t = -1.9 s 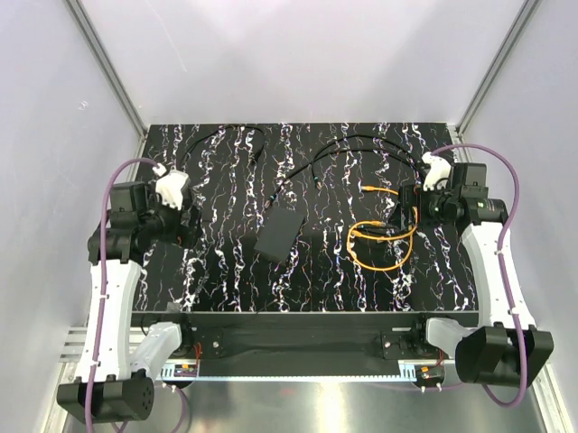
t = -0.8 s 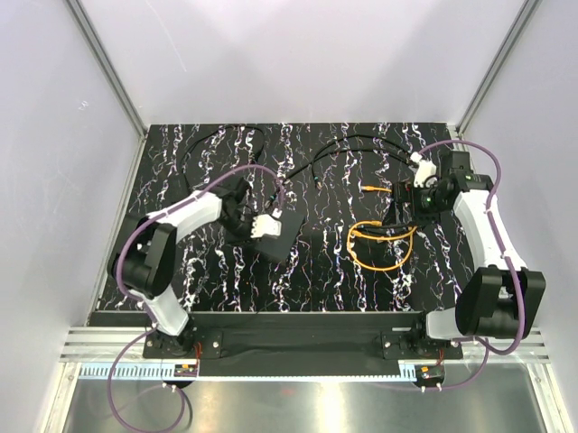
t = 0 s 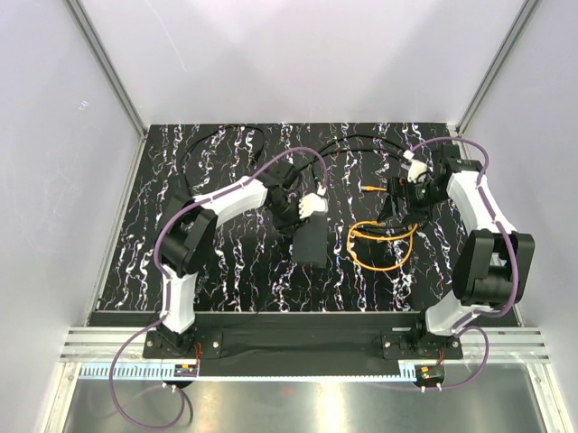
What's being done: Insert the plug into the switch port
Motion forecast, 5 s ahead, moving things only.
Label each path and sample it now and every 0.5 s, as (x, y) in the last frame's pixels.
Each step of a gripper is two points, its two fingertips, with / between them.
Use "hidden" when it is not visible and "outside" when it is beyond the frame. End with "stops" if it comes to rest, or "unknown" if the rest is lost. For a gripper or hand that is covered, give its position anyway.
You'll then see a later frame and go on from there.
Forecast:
black network switch: (310, 239) (310, 239) (310, 239) (309, 221) (308, 214) stops
left gripper: (288, 235)/(297, 225) (272, 242)/(288, 230) (264, 237)/(277, 233) (249, 270)/(259, 259) (255, 296)/(261, 282) (270, 304)/(274, 287) (273, 290)/(280, 275) (271, 269)/(282, 258) (280, 246)/(286, 238) (288, 223)/(291, 218) (289, 209)/(291, 205)
right gripper: (377, 221)/(379, 203) (351, 227)/(352, 209) (324, 270)/(306, 252) (327, 242)/(313, 222) (330, 225)/(322, 204) (339, 215)/(338, 196) (345, 210)/(348, 193) (342, 211)/(346, 195) (323, 216)/(326, 202) (304, 221)/(306, 209) (292, 223)/(294, 214)

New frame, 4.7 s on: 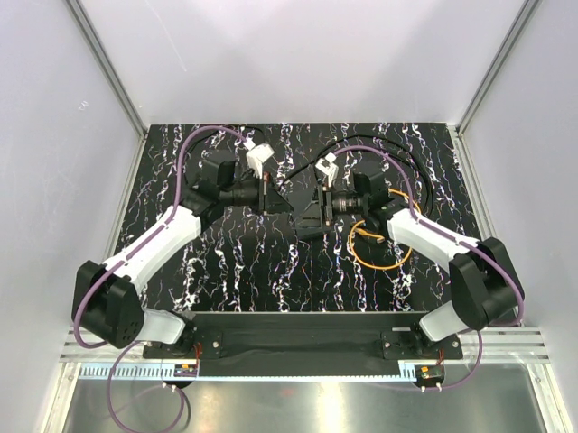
left gripper: (292, 212)/(294, 208) (287, 206)/(288, 201) (280, 200)/(281, 196) (275, 204)/(275, 200) (279, 209)/(279, 206) (282, 211)/(282, 207) (282, 211)/(283, 207) (263, 229)/(270, 223) (267, 239)/(278, 231) (284, 237)/(296, 228) (285, 237)/(298, 227)
right gripper: (294, 223)/(296, 213) (289, 224)/(291, 215) (284, 225)/(287, 217) (283, 224)/(285, 217) (282, 223)/(284, 217) (282, 223)/(284, 217) (284, 222)/(287, 216) (309, 213)/(312, 204) (321, 213)/(326, 203) (324, 218)/(327, 207) (324, 220)/(327, 209)

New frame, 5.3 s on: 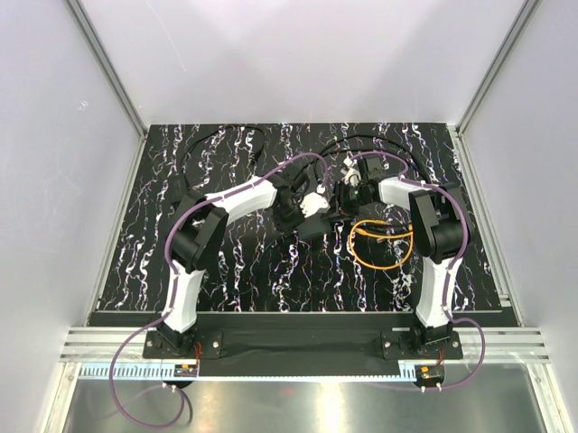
black network switch: (308, 214) (308, 214) (308, 214) (308, 214) (308, 214) (306, 215) (294, 229) (284, 237) stops
left gripper: (285, 237)/(298, 227) (286, 236)/(299, 226) (287, 235)/(299, 225) (287, 235)/(300, 225) (287, 235)/(300, 225) (287, 235)/(300, 225) (276, 233)/(289, 224) (254, 220)/(264, 218) (262, 207)/(271, 205) (257, 199)/(269, 195) (265, 186)/(278, 185)
right gripper: (324, 220)/(327, 209) (323, 220)/(326, 209) (322, 219)/(326, 209) (322, 218)/(326, 209) (322, 217)/(326, 209) (320, 217)/(323, 208) (308, 233)/(311, 224) (298, 246)/(302, 236) (313, 215)/(316, 205) (371, 188)/(373, 176) (386, 183)/(382, 172)

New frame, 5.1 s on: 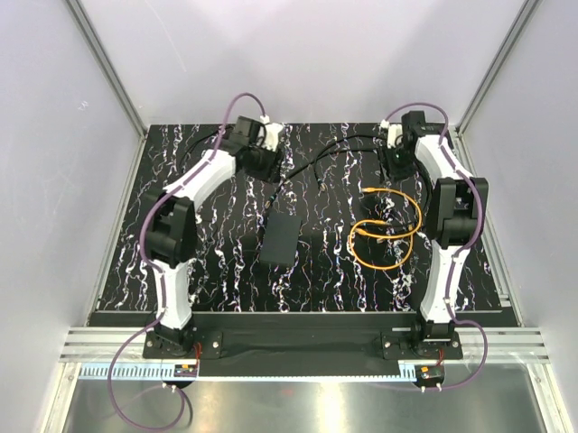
black network switch: (281, 239) (281, 239) (281, 239) (281, 239) (281, 239) (280, 239) (279, 239) (270, 238) (259, 234) stops
black cable with gold plug: (365, 182) (367, 183) (376, 184) stops
black cable with teal-banded plug: (383, 177) (385, 177) (394, 181) stops
left gripper: (267, 183)/(280, 182) (296, 179)/(309, 179) (298, 181)/(311, 180) (298, 188)/(311, 190) (288, 207)/(299, 208) (298, 227)/(308, 225) (303, 244)/(310, 235) (289, 252)/(295, 240) (285, 229)/(299, 221) (281, 197)/(293, 193) (286, 200)/(296, 197)
right gripper: (390, 181)/(384, 171) (433, 189)/(424, 184) (446, 196)/(436, 190) (443, 196)/(435, 188) (416, 186)/(419, 175) (407, 182)/(412, 172) (407, 183)/(411, 173) (406, 185)/(410, 175) (395, 187)/(399, 177) (358, 180)/(362, 170) (354, 182)/(358, 172)

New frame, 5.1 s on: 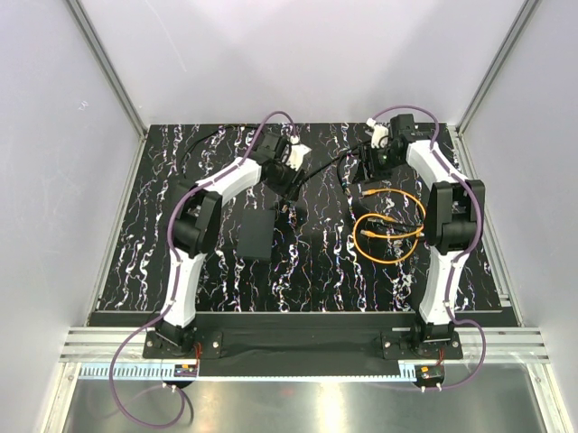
black cable with gold plug: (379, 184) (379, 184) (382, 186) (386, 190) (389, 193) (390, 195) (391, 196) (391, 197) (391, 197) (392, 197) (394, 202)
left gripper: (287, 200)/(297, 198) (284, 204)/(295, 200) (288, 204)/(297, 201) (294, 208)/(301, 205) (298, 214)/(304, 211) (298, 215)/(304, 212) (298, 215)/(303, 212) (297, 216)/(302, 213) (296, 216)/(301, 213) (295, 215)/(300, 211) (268, 204)/(274, 200)
right gripper: (353, 182)/(357, 172) (357, 181)/(360, 172) (352, 190)/(352, 180) (337, 204)/(333, 195) (325, 209)/(320, 202) (321, 210)/(316, 204) (319, 213)/(314, 207) (319, 215)/(313, 208) (319, 214)/(313, 207) (319, 212)/(313, 206) (312, 211)/(308, 204)

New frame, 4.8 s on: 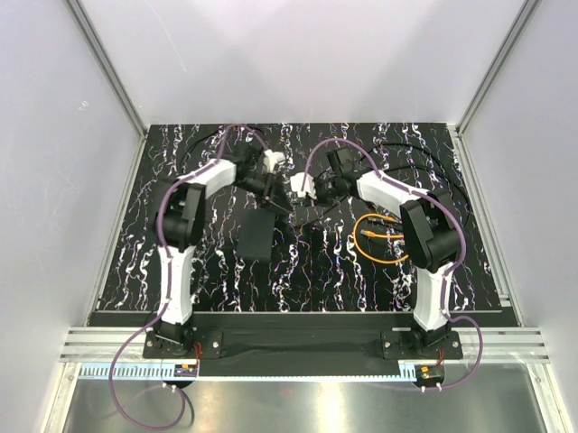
black cable with gold plug: (393, 199) (395, 205) (394, 209) (395, 213) (397, 218) stops
left gripper: (287, 215)/(294, 211) (247, 194)/(254, 191) (242, 210)/(253, 207) (242, 211)/(254, 209) (242, 213)/(254, 210) (242, 213)/(254, 210) (241, 213)/(253, 210) (241, 212)/(253, 208) (241, 210)/(253, 206) stops
right gripper: (318, 207)/(312, 201) (306, 214)/(302, 207) (302, 219)/(298, 212) (299, 222)/(296, 214) (298, 221)/(294, 214) (296, 220)/(293, 213) (296, 220)/(293, 213) (295, 219)/(292, 212) (294, 218)/(291, 211) stops

